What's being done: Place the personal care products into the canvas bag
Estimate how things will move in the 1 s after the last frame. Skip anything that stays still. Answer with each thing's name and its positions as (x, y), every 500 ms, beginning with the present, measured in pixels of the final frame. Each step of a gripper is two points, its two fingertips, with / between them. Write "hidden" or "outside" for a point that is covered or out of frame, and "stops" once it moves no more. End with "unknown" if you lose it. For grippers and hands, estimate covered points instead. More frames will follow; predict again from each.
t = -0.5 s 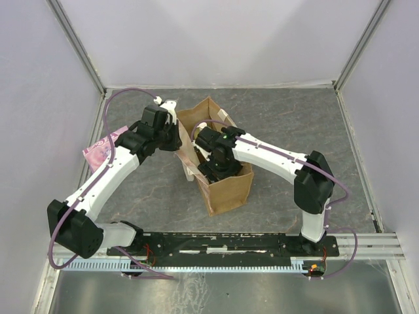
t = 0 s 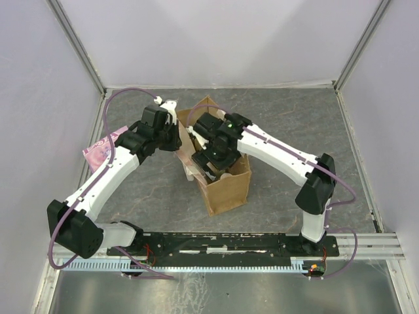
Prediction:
robot's left gripper: (178, 143)/(180, 143) (170, 129)/(187, 131) (157, 114)/(180, 114)
robot's right gripper: (212, 181)/(228, 167) (214, 148)/(232, 131) (245, 112)/(267, 104)

